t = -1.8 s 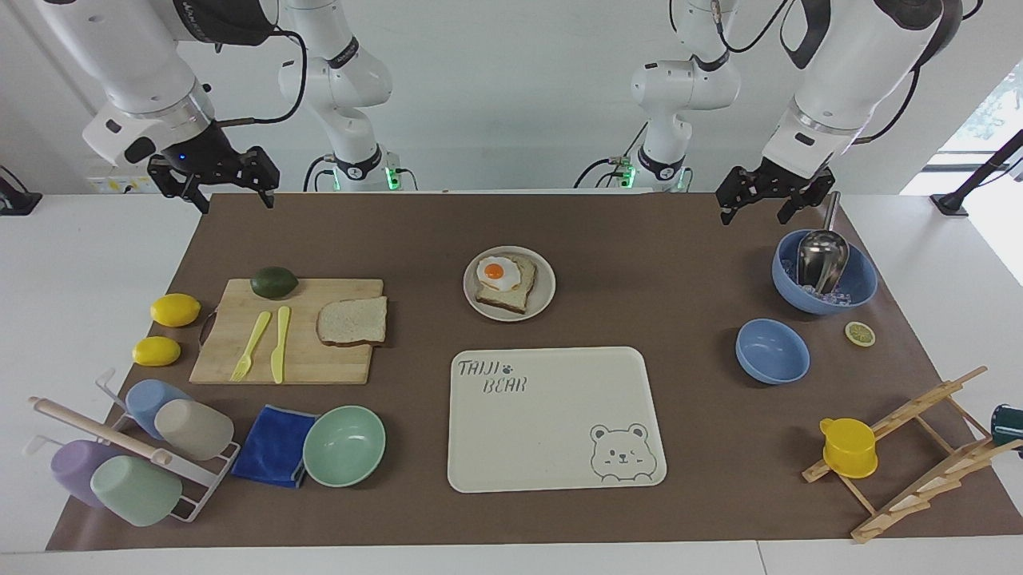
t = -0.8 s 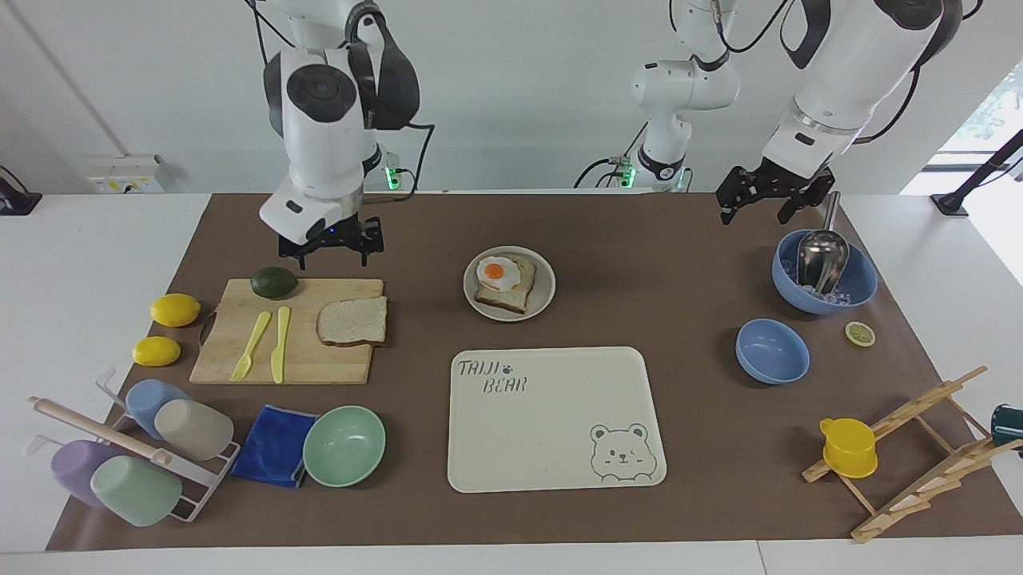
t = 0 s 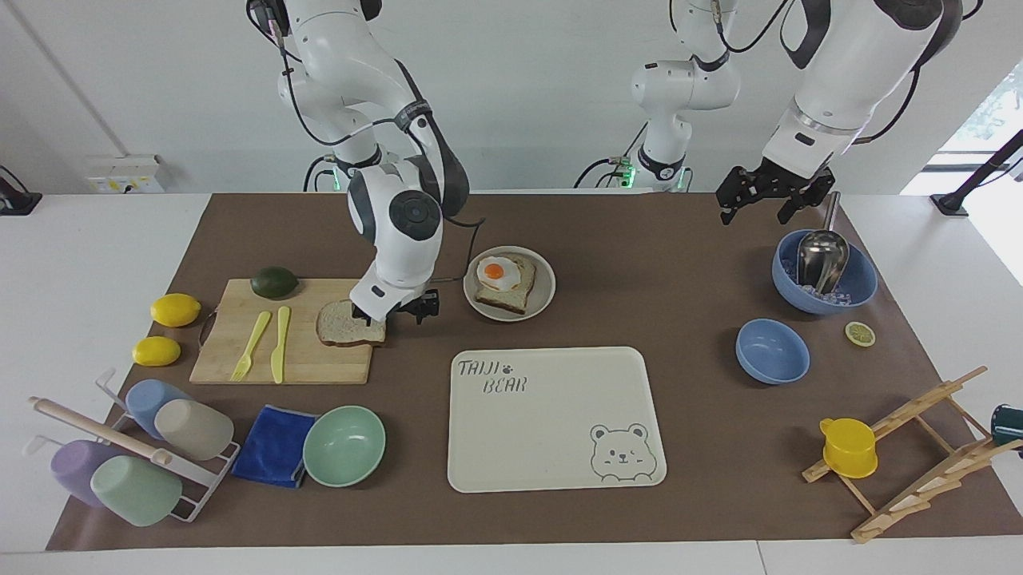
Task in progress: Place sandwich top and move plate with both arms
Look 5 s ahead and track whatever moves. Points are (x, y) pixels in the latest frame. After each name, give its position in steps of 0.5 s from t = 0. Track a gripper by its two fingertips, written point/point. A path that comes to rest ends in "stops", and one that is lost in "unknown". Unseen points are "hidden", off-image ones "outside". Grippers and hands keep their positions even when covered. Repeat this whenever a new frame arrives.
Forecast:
plain bread slice: (352, 321) (352, 321) (352, 321) (352, 321) (352, 321) (351, 322) (376, 311) (437, 289) (487, 276) (497, 276) (499, 275)
robot's right gripper: (368, 323)/(413, 321) (366, 325)/(406, 324) (360, 324)/(400, 324) (359, 321)/(399, 320) (357, 320)/(389, 319) (373, 314)/(380, 314) (388, 296)/(394, 296) (478, 262)/(484, 261) (511, 261)/(517, 260) (517, 261)/(522, 261) (515, 260)/(531, 259)

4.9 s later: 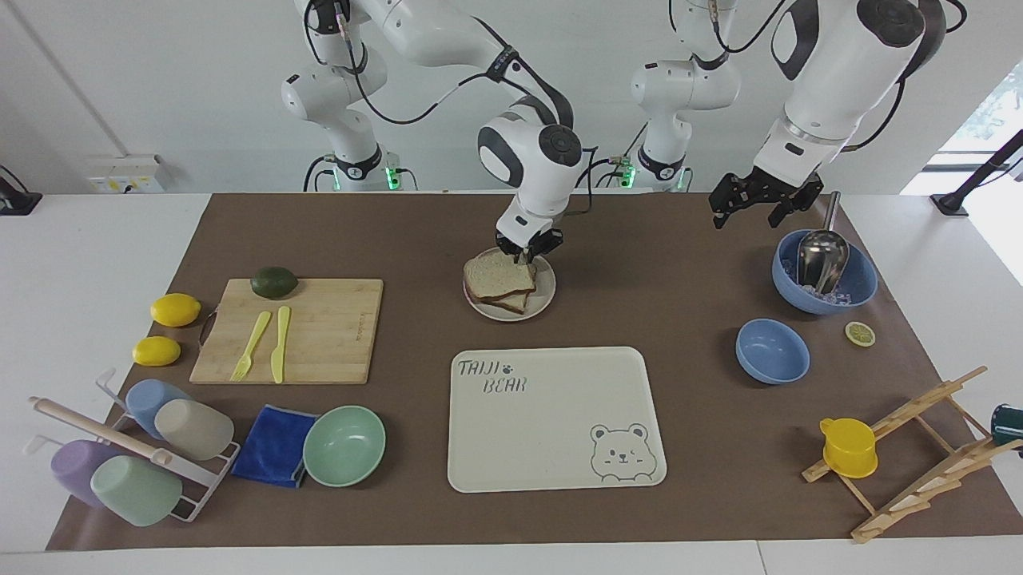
plain bread slice: (499, 275) (499, 275) (499, 275) (499, 275) (499, 275) (499, 275) (499, 275) (499, 275) (499, 275) (503, 281) (511, 293)
round beige plate: (510, 284) (510, 284) (510, 284) (510, 284) (510, 284) (510, 284) (510, 284) (510, 284) (510, 285) (514, 290) (524, 301)
bread slice with fried egg: (505, 283) (505, 283) (505, 283) (505, 283) (505, 283) (505, 283) (505, 283) (505, 283) (506, 283) (510, 290) (519, 299)
robot's left gripper: (721, 225)/(772, 222) (707, 230)/(756, 229) (658, 250)/(702, 251) (578, 263)/(620, 263) (550, 272)/(588, 271) (540, 278)/(569, 277) (543, 280)/(562, 279) (541, 285)/(557, 285) (544, 286)/(553, 286) (554, 292)/(557, 292) (565, 294)/(567, 293)
robot's right gripper: (515, 260)/(529, 259) (502, 256)/(544, 255) (423, 270)/(471, 273) (299, 223)/(353, 222) (240, 207)/(297, 207) (229, 215)/(286, 213) (222, 226)/(279, 224) (220, 226)/(277, 225) (212, 226)/(269, 225) stops

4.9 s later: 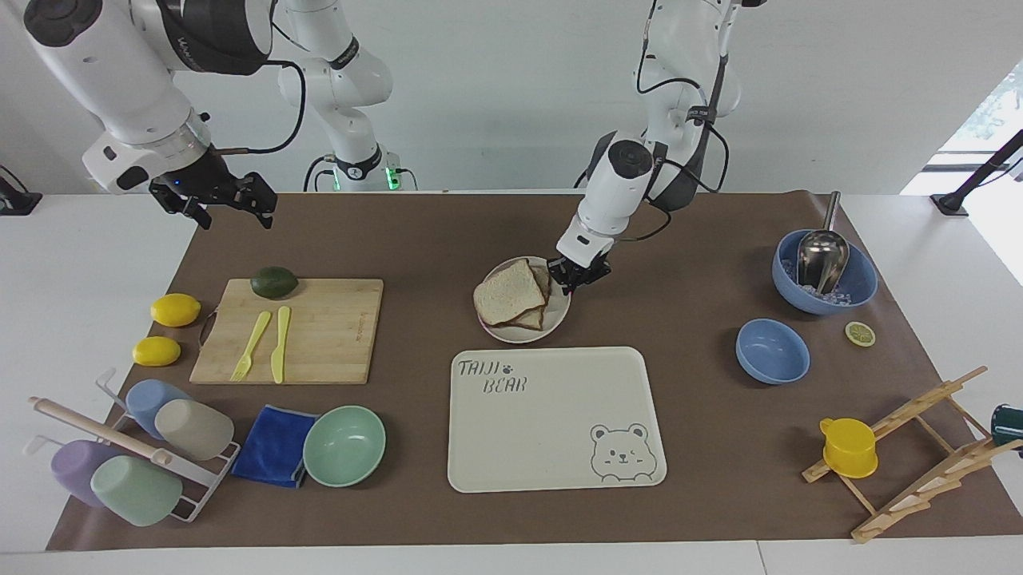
plain bread slice: (510, 292) (516, 297) (530, 331) (542, 379) (548, 397) stops
round beige plate: (523, 300) (530, 304) (544, 336) (554, 383) (559, 403) stops
bread slice with fried egg: (518, 299) (525, 303) (540, 336) (551, 385) (556, 404) stops
robot's left gripper: (566, 295)/(568, 294) (571, 292)/(573, 292) (594, 321)/(596, 321) (604, 375)/(606, 375) (611, 398)/(613, 398) (610, 400)/(612, 400) (602, 401)/(621, 400) (614, 392)/(653, 392) (674, 335)/(721, 335) (720, 248)/(772, 246) (735, 196)/(788, 193)

